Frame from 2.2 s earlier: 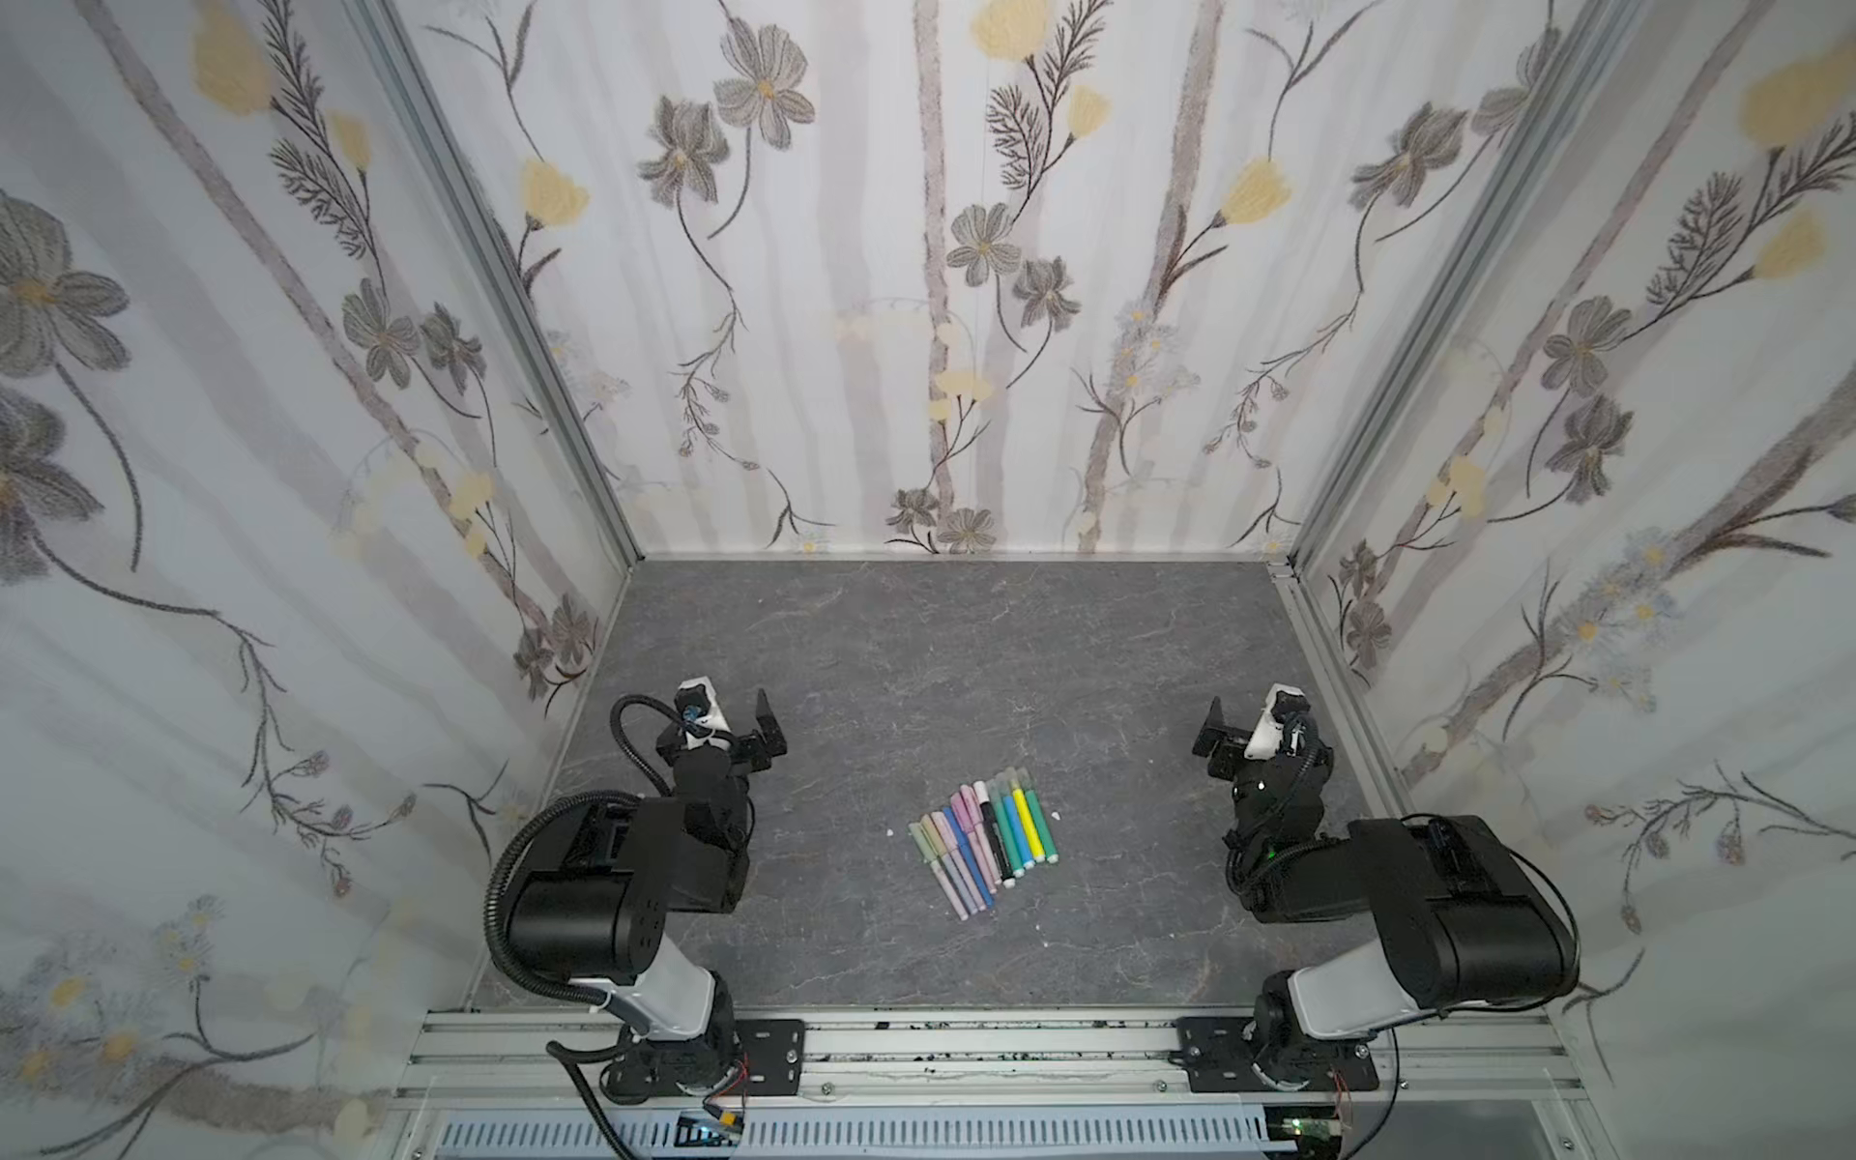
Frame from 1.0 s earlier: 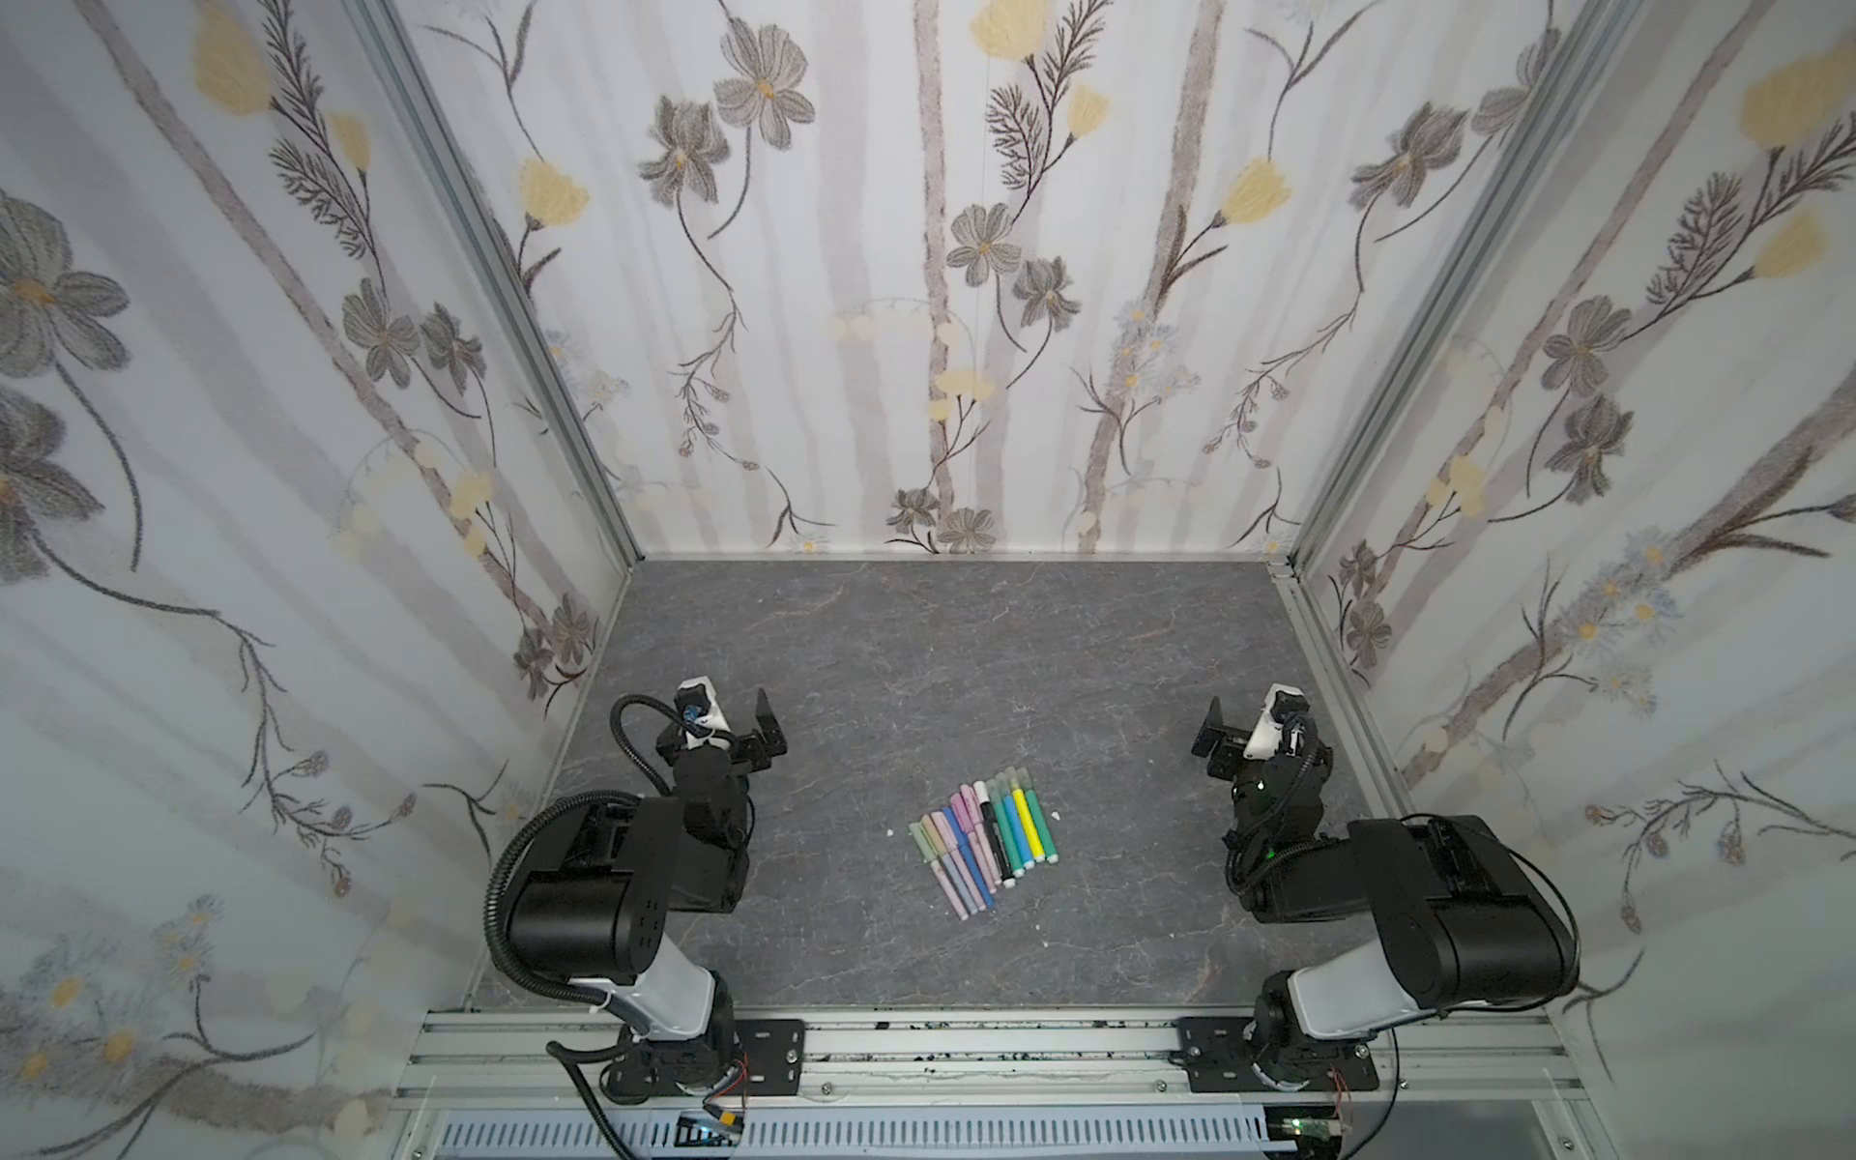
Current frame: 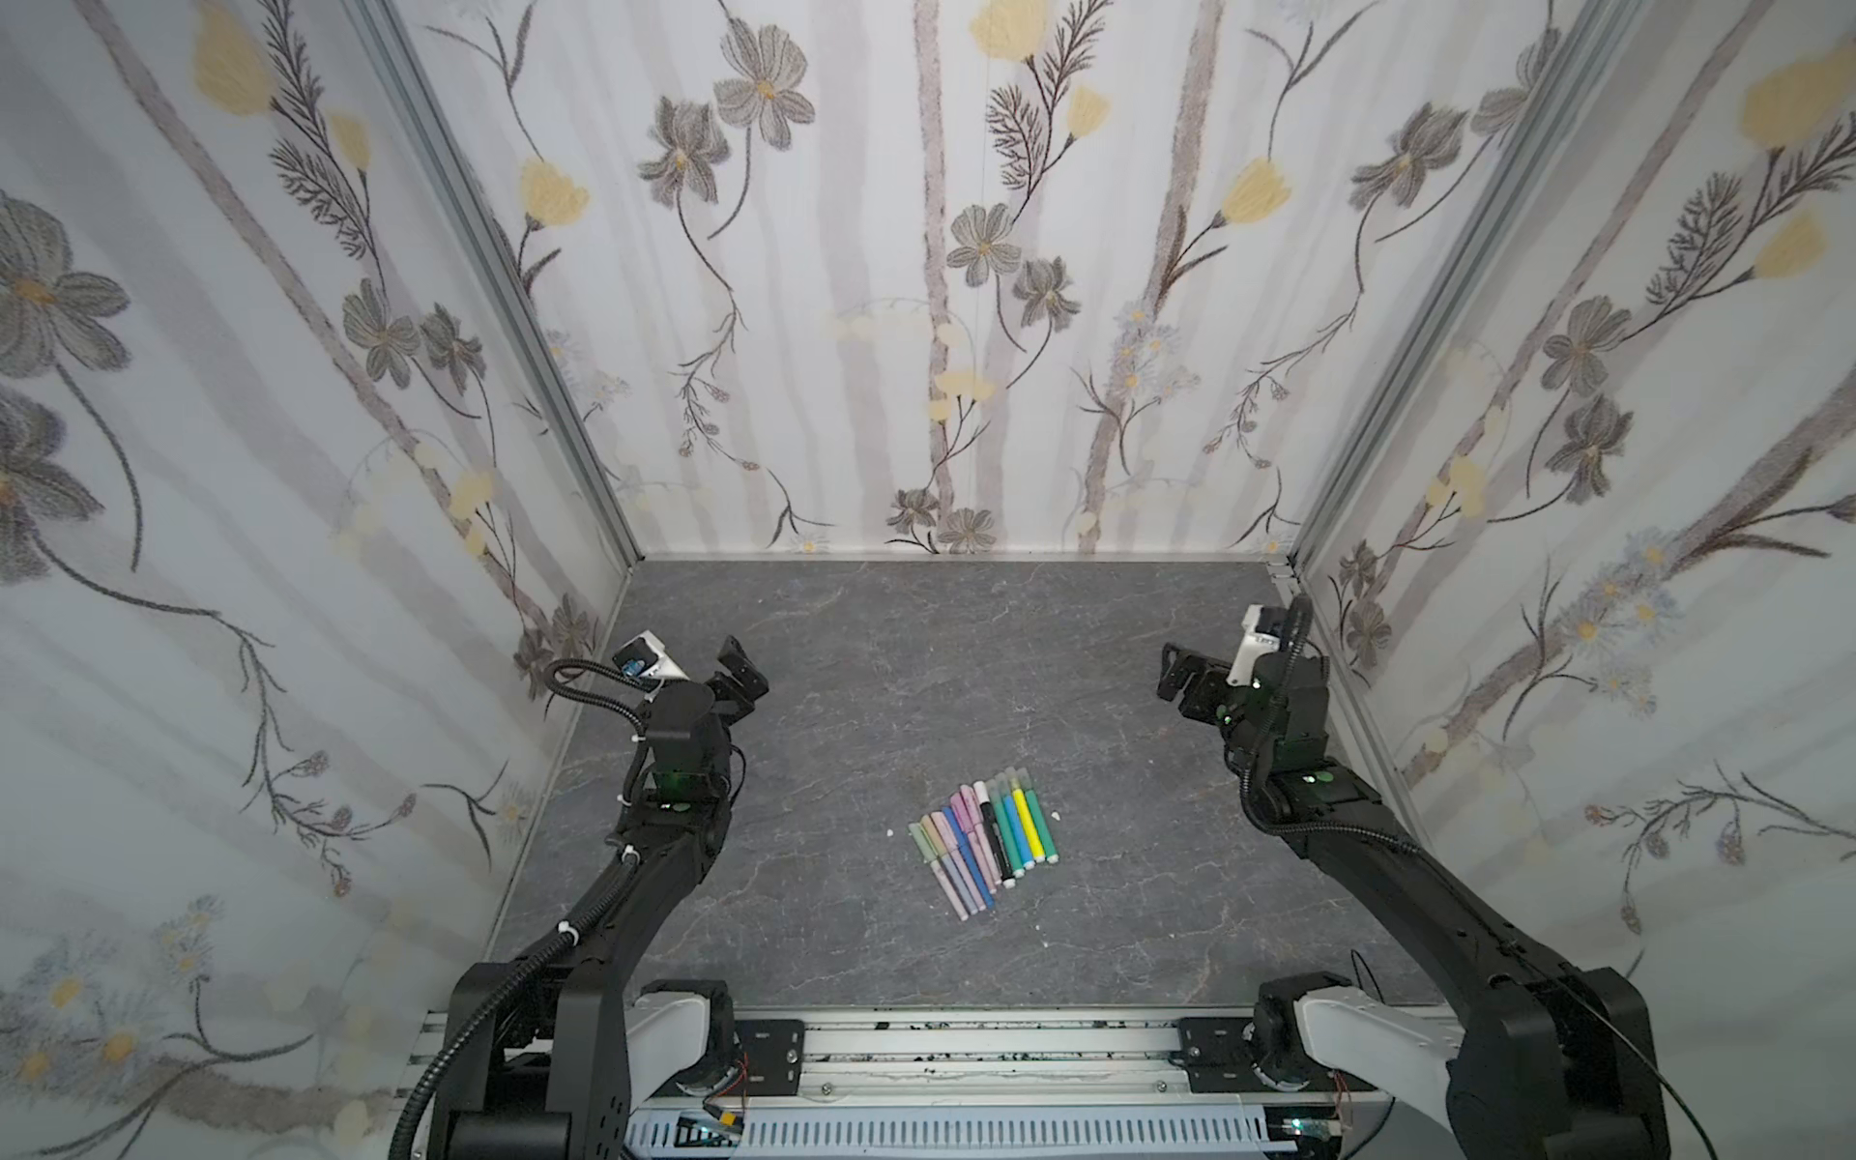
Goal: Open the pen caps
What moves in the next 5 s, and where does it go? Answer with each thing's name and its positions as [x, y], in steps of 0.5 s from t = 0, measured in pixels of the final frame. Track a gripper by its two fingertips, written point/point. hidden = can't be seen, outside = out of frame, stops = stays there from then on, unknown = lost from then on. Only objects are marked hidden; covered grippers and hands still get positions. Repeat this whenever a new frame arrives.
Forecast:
green highlighter: [1041, 824] [1041, 824] [1041, 824] [1041, 824] [1048, 821] [1058, 826] [1063, 816] [1061, 789] stops
clear pen cap: [1024, 780] [1024, 780] [1024, 780] [1024, 780] [1031, 778] [1038, 781] [1039, 769] [1035, 739] stops
left gripper: [716, 655]/[731, 635] [771, 745]/[786, 737] [777, 754]/[795, 745] [782, 756]/[797, 748] [788, 752]/[802, 741] [853, 735]/[866, 708] [933, 733]/[948, 698] [1008, 748]/[1031, 719] [1030, 742]/[1050, 719] stops
right gripper: [1166, 644]/[1160, 690] [1087, 748]/[1096, 786] [1041, 777]/[1056, 812] [1030, 804]/[1050, 826] [1039, 821]/[1054, 827] [1046, 825]/[1059, 832] [1047, 806]/[1058, 817] [1041, 765]/[1050, 780] stops

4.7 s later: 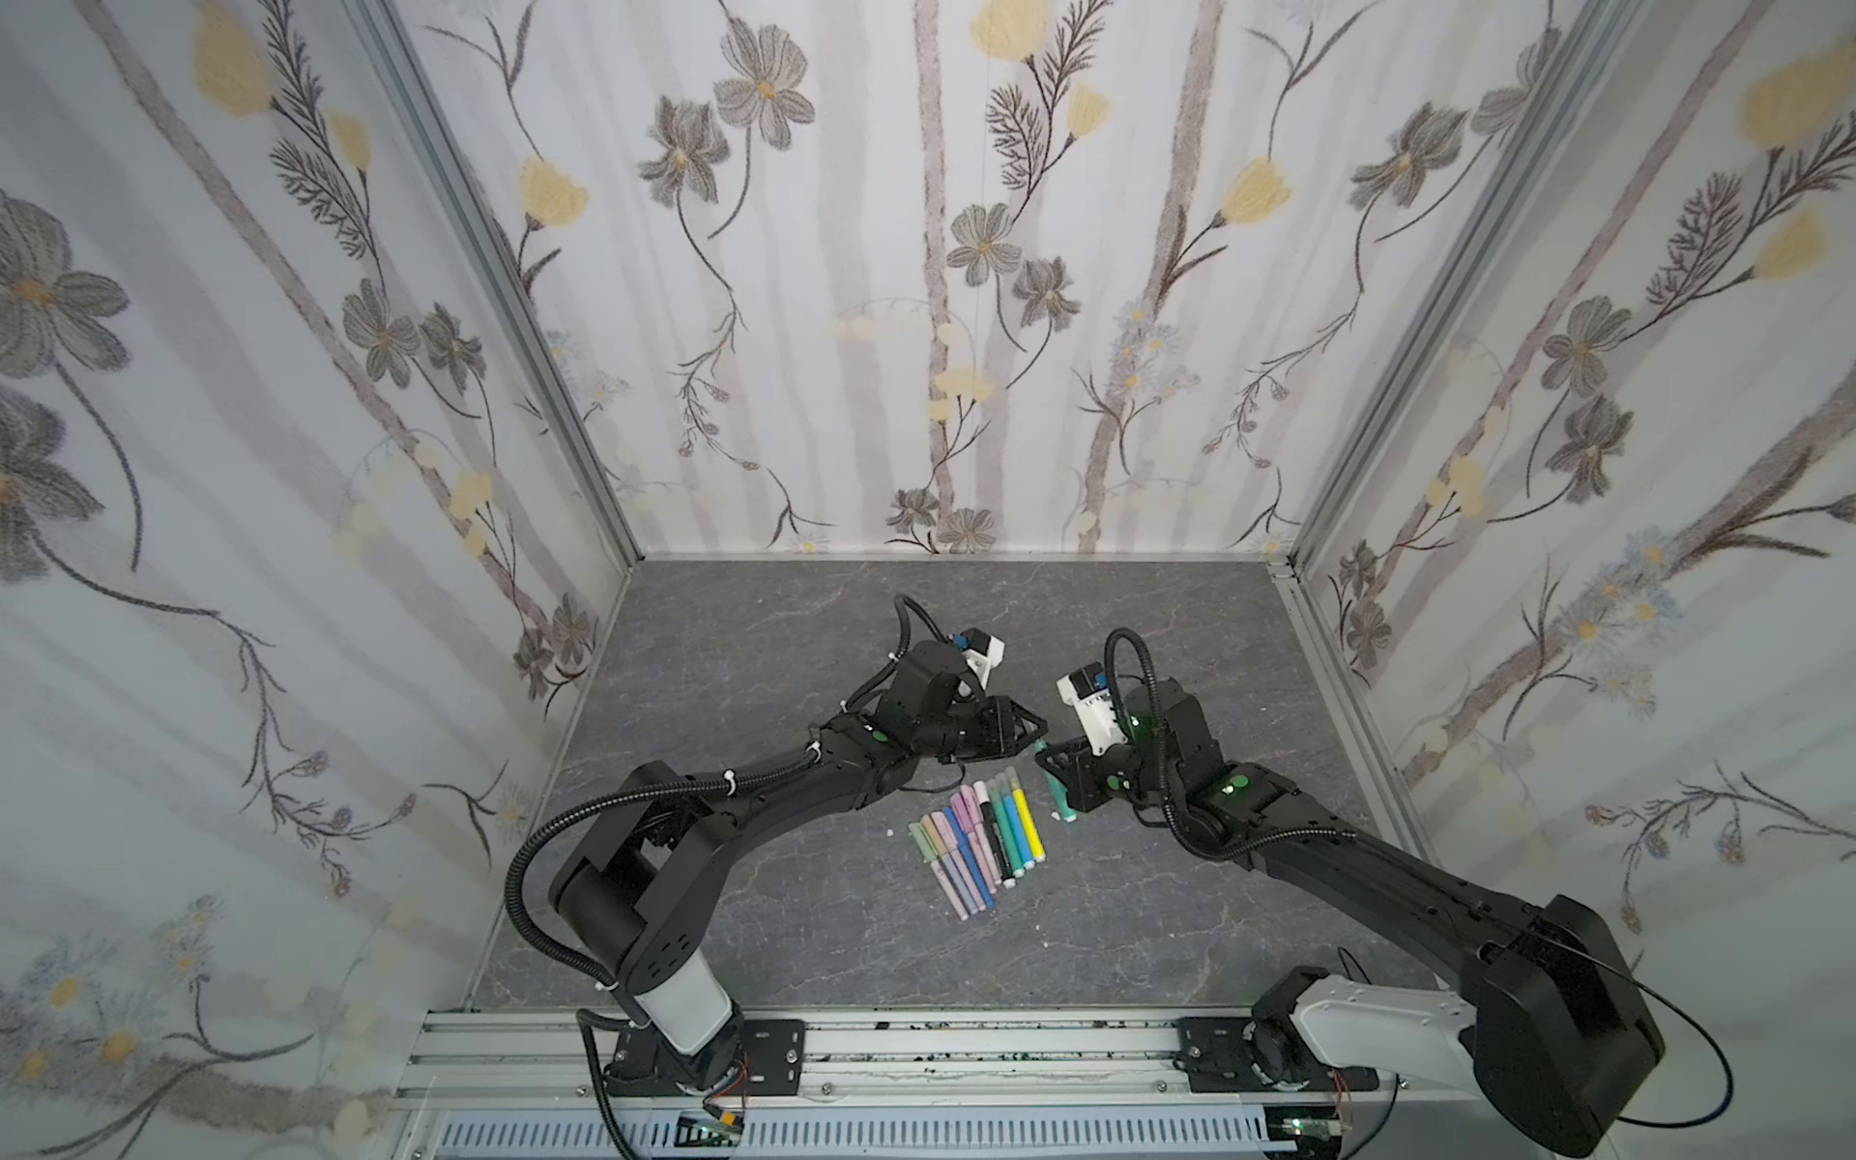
green highlighter: [1053, 777] [1053, 780] [1051, 778] [1054, 775] [1064, 788] [1080, 805] [1112, 786] [1119, 780] [1117, 788] stops
clear pen cap: [1035, 728] [1035, 728] [1035, 728] [1039, 724] [1027, 696] [1001, 661] hidden hidden [934, 679] stops
left gripper: [1035, 737]/[1047, 725] [1038, 734]/[1047, 725] [1038, 732]/[1047, 723] [1042, 728]/[1050, 720] [1030, 702]/[1037, 693] [987, 666]/[994, 658] [947, 665]/[955, 658] [934, 671]/[944, 665] [931, 680]/[945, 675] [928, 675]/[948, 666] [925, 660]/[947, 646]
right gripper: [1035, 757]/[1044, 768] [1035, 757]/[1044, 771] [1034, 762]/[1042, 775] [1037, 764]/[1045, 776] [1049, 784]/[1054, 795] [1068, 811]/[1076, 820] [1098, 801]/[1111, 805] [1104, 794]/[1119, 797] [1102, 796]/[1118, 798] [1099, 793]/[1118, 797] [1079, 781]/[1098, 797]

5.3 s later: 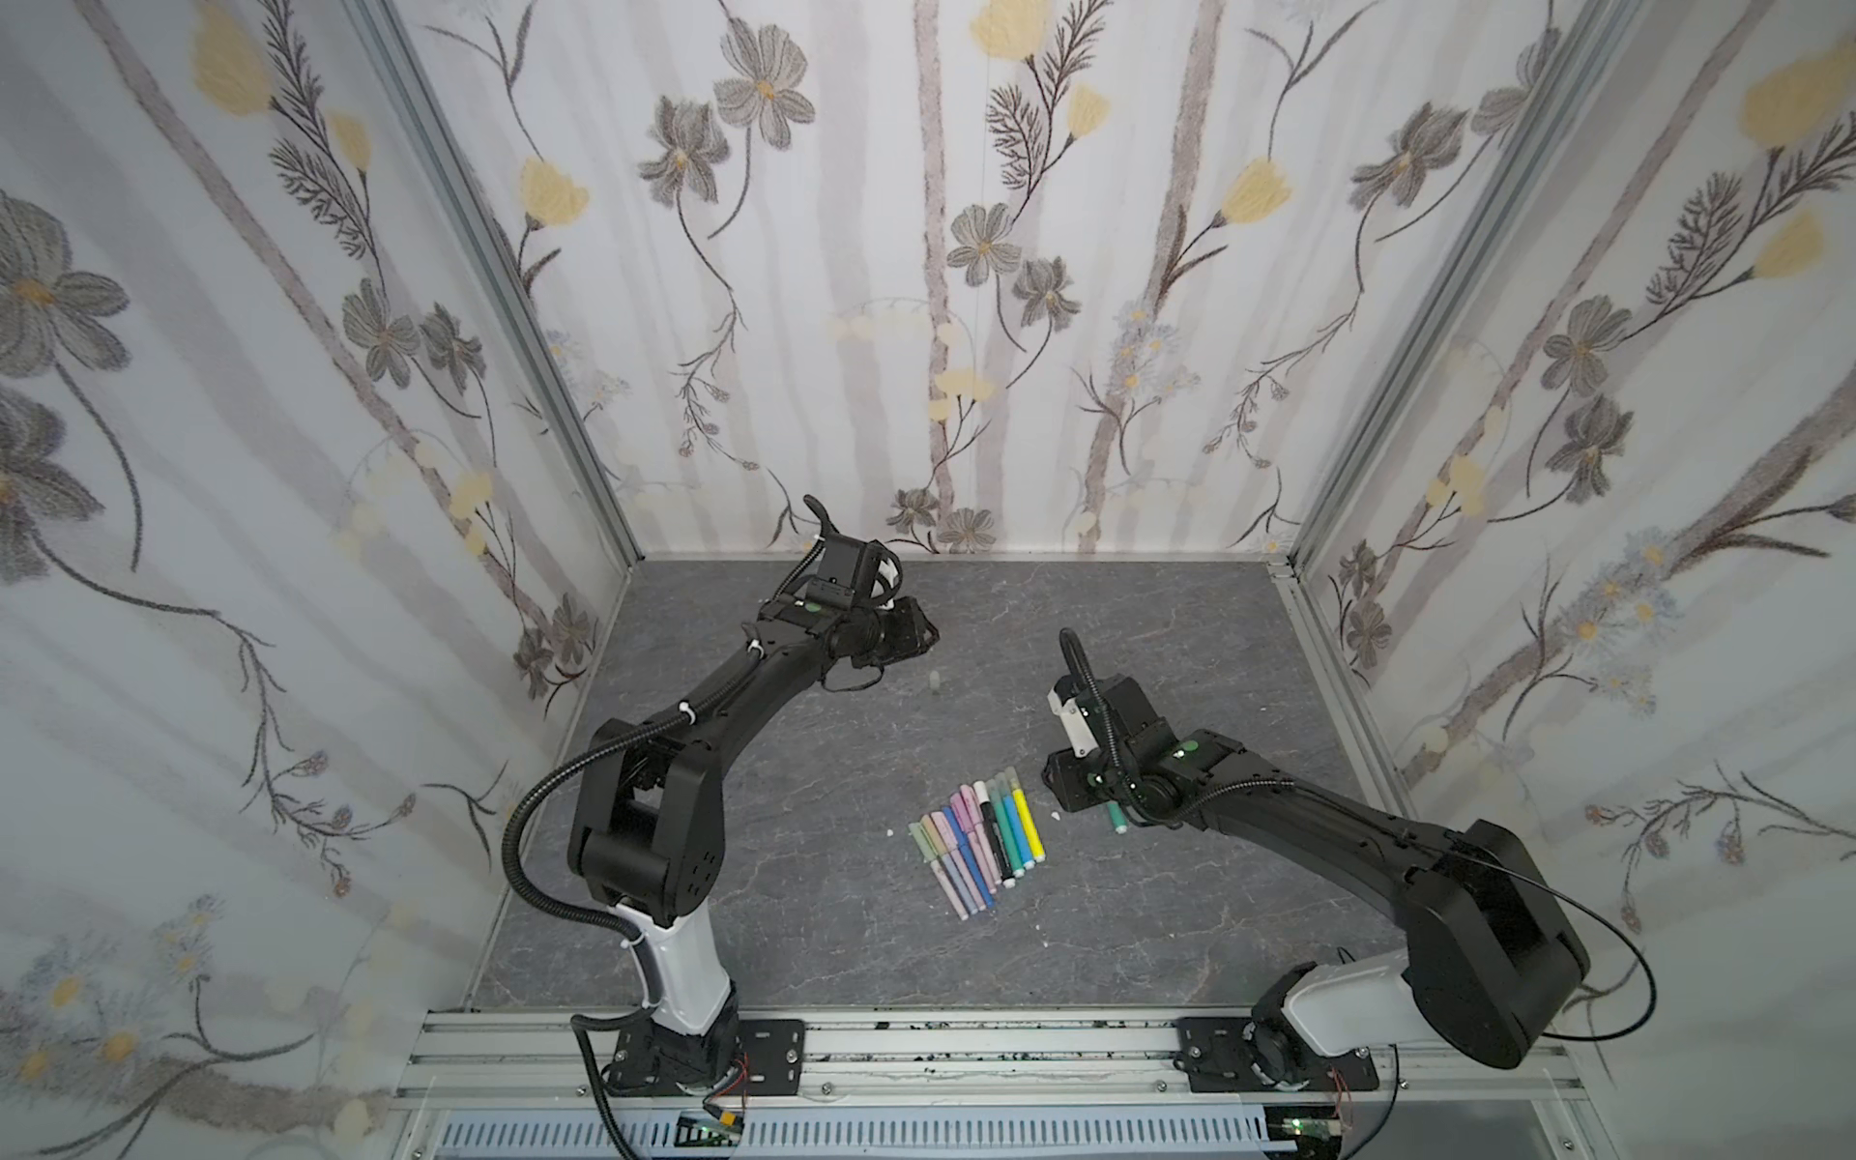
yellow highlighter: [1030, 824] [1030, 824] [1032, 823] [1038, 821] [1043, 801] [1048, 781] stops
clear pen cap: [1012, 780] [1012, 780] [1014, 779] [1018, 777] [1023, 755] [1028, 732] [1030, 721] [1030, 716] [1031, 713] [1032, 713] [1030, 699]
left gripper: [919, 652]/[940, 638] [890, 687]/[911, 667] [874, 708]/[893, 684] [876, 708]/[893, 684] [934, 720]/[952, 698] [993, 732]/[1010, 712] [1021, 733]/[1037, 716] [1030, 724]/[1041, 713] [1034, 719]/[1041, 710] [1035, 719]/[1041, 710] [1033, 705]/[1039, 696]
right gripper: [1044, 777]/[1061, 806] [1030, 795]/[1049, 819] [1023, 812]/[1042, 827] [1030, 826]/[1044, 829] [1034, 803]/[1046, 810] [1039, 779]/[1049, 790] stops

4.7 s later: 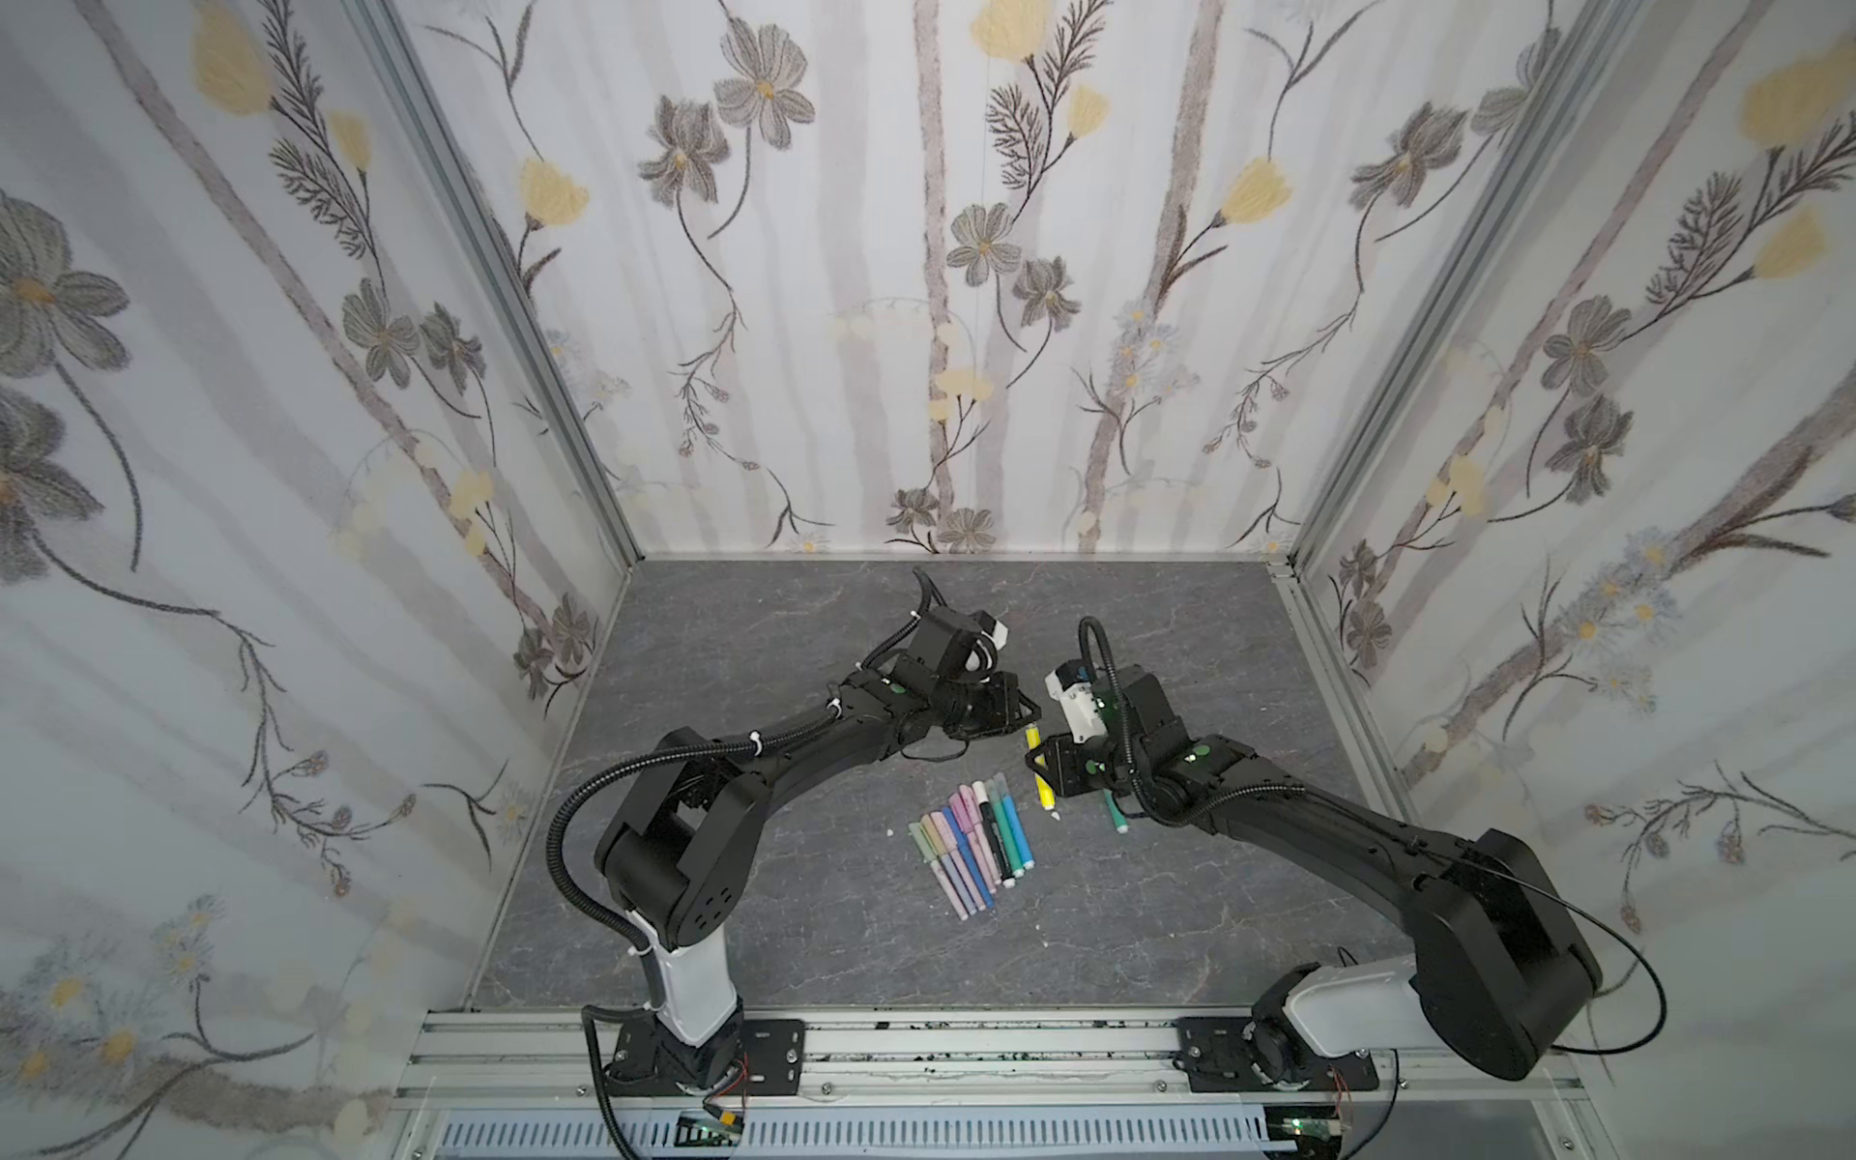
yellow highlighter: [1041, 768] [1051, 789] [1060, 809] [1093, 815] [1093, 797] stops
clear pen cap: [1032, 713] [1028, 689] [1024, 664] hidden [890, 705] [895, 709] [904, 703] [911, 695] [917, 691] stops
left gripper: [1035, 719]/[1041, 710] [1031, 695]/[1037, 686] [1027, 670]/[1033, 662] [925, 670]/[931, 661] [890, 710]/[896, 702] [895, 715]/[901, 706] [904, 709]/[909, 700] [911, 701]/[917, 693] [917, 697]/[923, 688] stops
right gripper: [1024, 757]/[1032, 768] [1036, 780]/[1045, 792] [1048, 803]/[1057, 815] [1085, 826]/[1099, 832] [1082, 812]/[1096, 815] stops

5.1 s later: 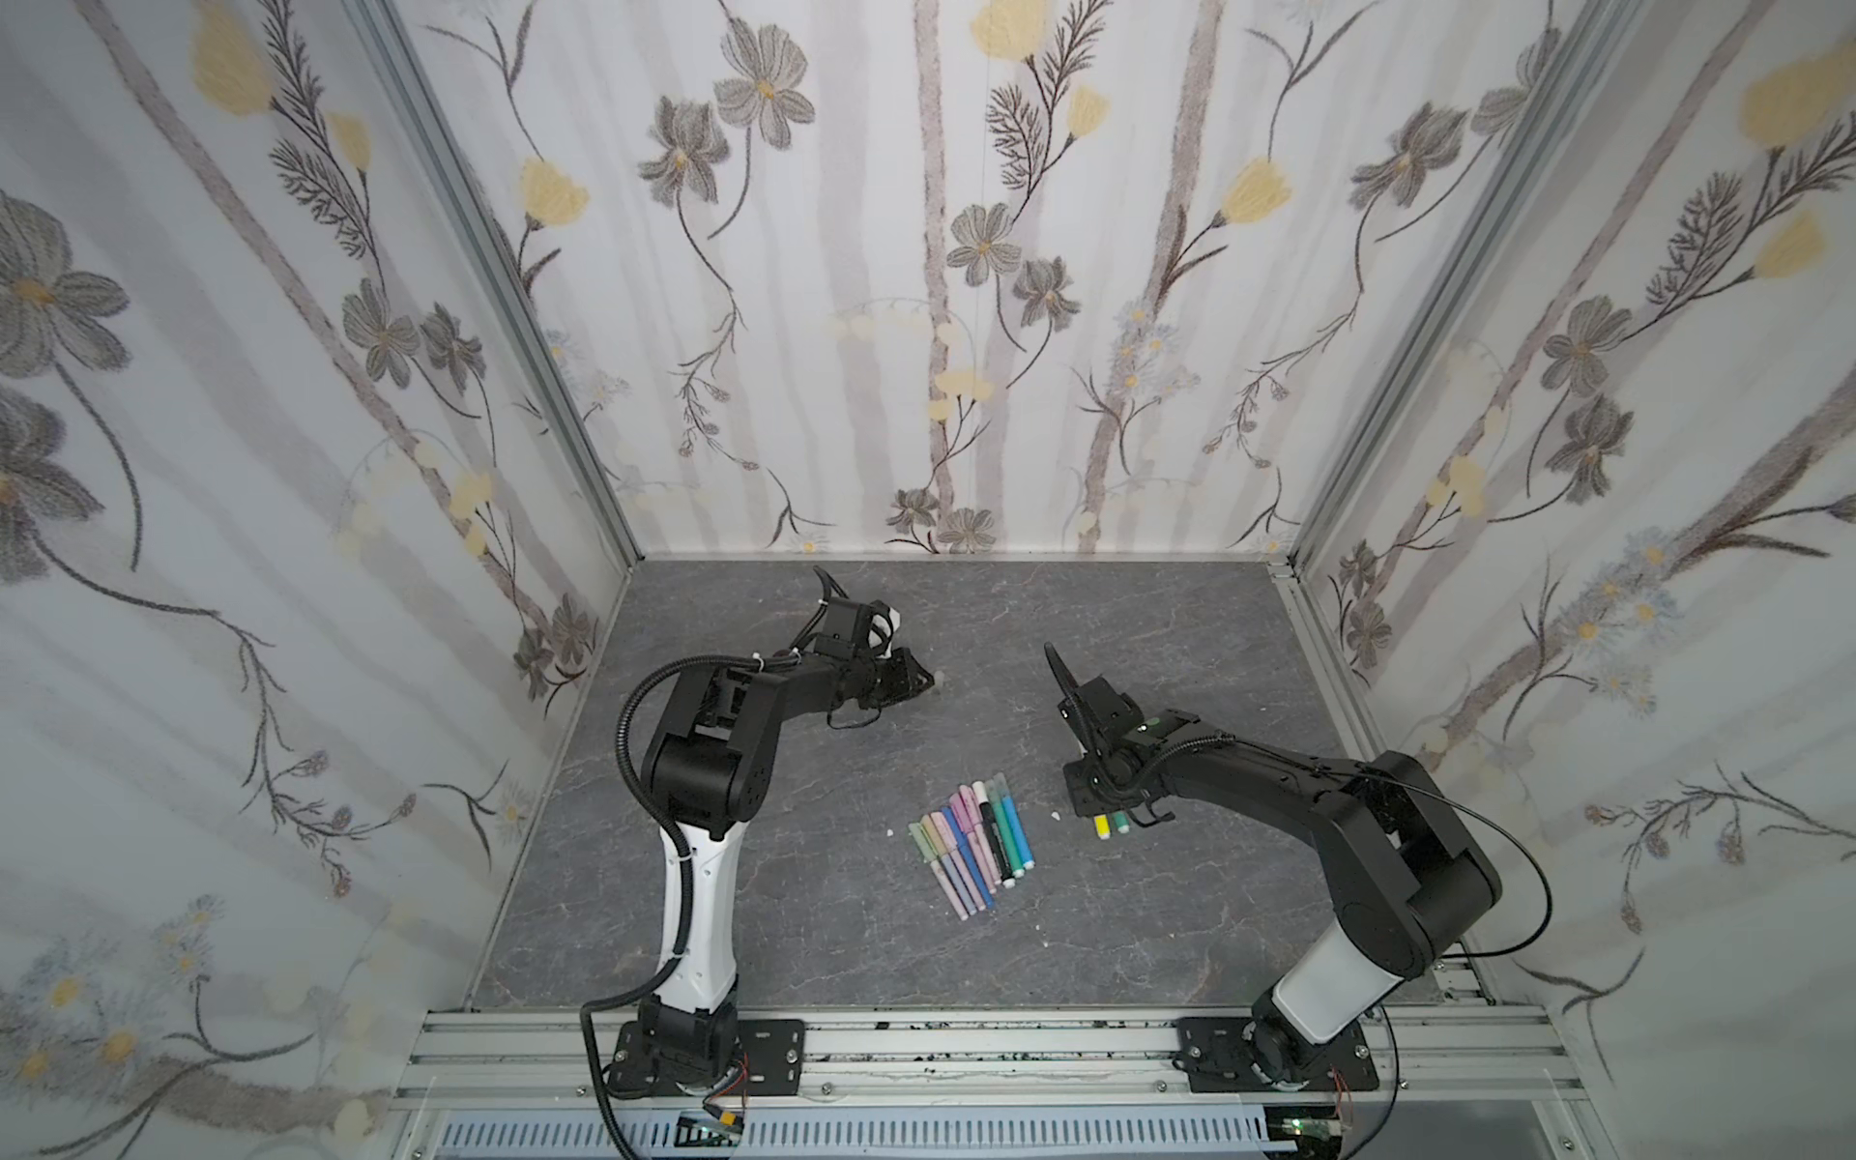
left gripper: [928, 690]/[934, 681] [922, 693]/[934, 681] [916, 693]/[931, 678] [918, 713]/[937, 695] [959, 810]/[982, 786] [1013, 867]/[1033, 842] [1030, 846]/[1048, 826] [968, 817]/[991, 783] [906, 788]/[935, 739] [891, 775]/[917, 725] [885, 771]/[911, 722]

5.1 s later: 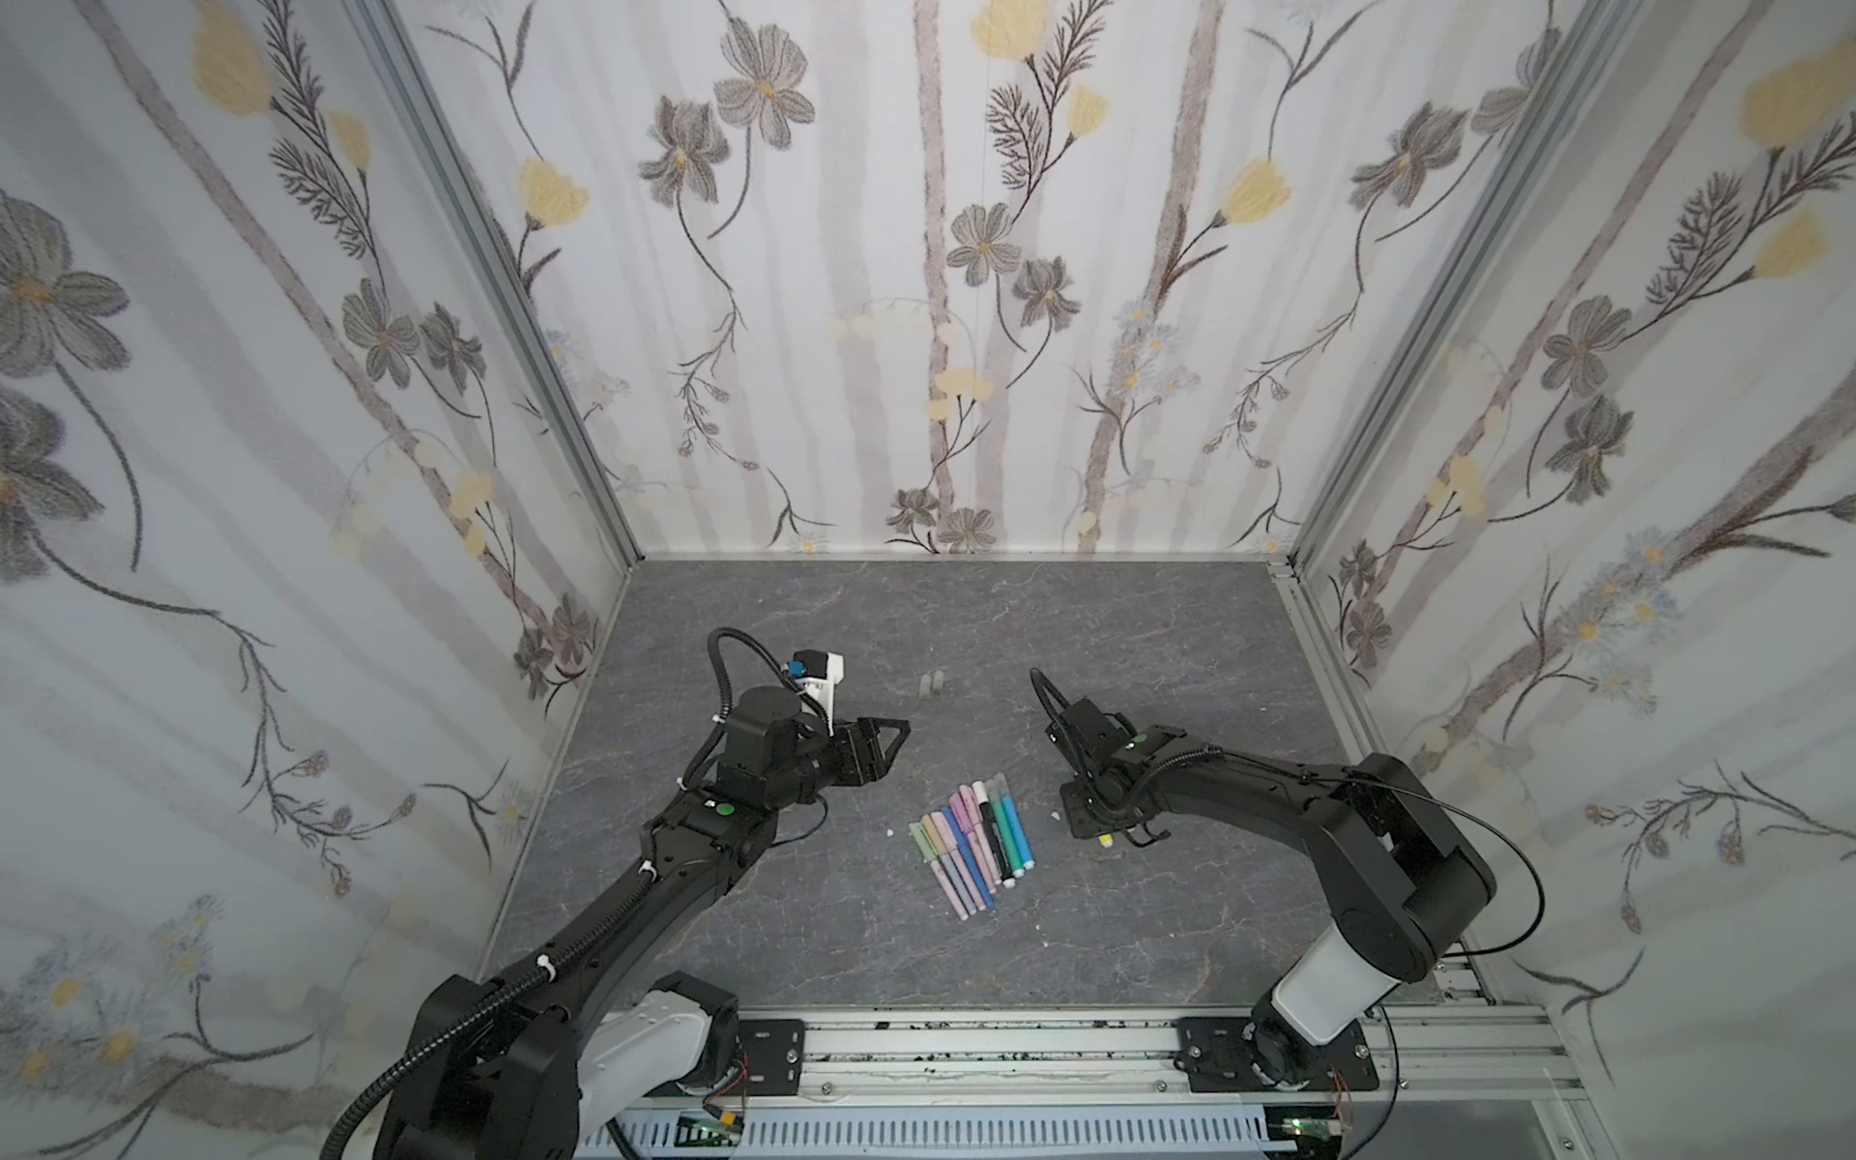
blue highlighter: [1015, 824] [1015, 824] [1015, 824] [1015, 823] [1018, 821] [1026, 821] [1046, 780] [1038, 771] stops
left gripper: [885, 771]/[911, 722] [883, 771]/[908, 723] [886, 769]/[908, 717] [879, 772]/[899, 720] [879, 774]/[899, 722] [890, 774]/[915, 725] [944, 785]/[976, 747] [985, 767]/[1012, 737] [1011, 741]/[1030, 720] [1021, 733]/[1030, 722] [1024, 728]/[1030, 719]
right gripper: [1079, 829]/[1099, 829] [1076, 812]/[1097, 813] [1045, 804]/[1070, 811] [1013, 823]/[1035, 831] [1015, 837]/[1033, 838] [1023, 841]/[1040, 841] [1040, 787]/[1052, 798] [1030, 777]/[1042, 788] stops

